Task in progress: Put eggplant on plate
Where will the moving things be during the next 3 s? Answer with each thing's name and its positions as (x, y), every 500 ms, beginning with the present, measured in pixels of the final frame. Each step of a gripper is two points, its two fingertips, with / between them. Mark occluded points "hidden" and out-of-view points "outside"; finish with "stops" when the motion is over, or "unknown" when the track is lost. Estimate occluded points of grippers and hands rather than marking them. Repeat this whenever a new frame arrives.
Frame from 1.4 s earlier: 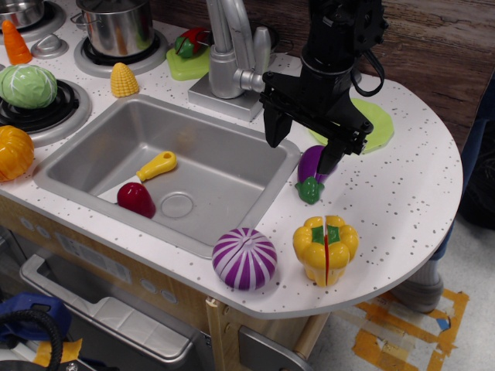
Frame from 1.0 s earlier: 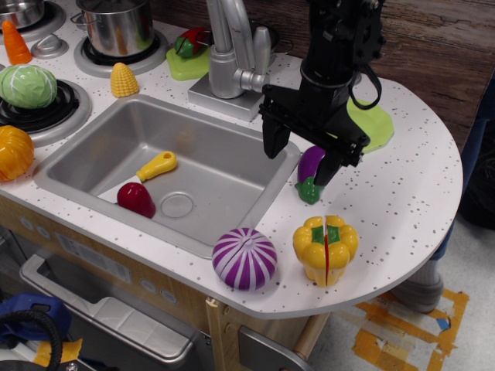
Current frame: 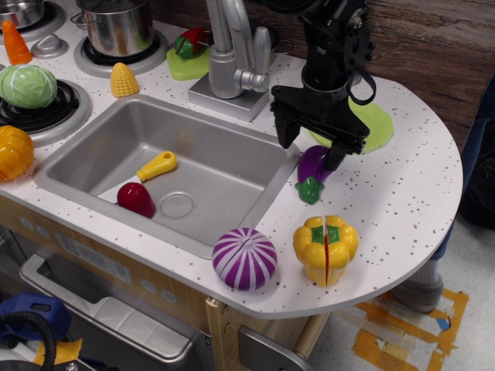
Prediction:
purple toy eggplant: (313, 172) (314, 172) (316, 172) (318, 172) (316, 174) (324, 152) (337, 124)
black robot gripper: (285, 147)/(330, 169) (291, 150)/(336, 170) (298, 158)/(341, 175) (303, 160)/(346, 175) (302, 163)/(342, 178) (311, 140)/(352, 157) (323, 111)/(364, 128)

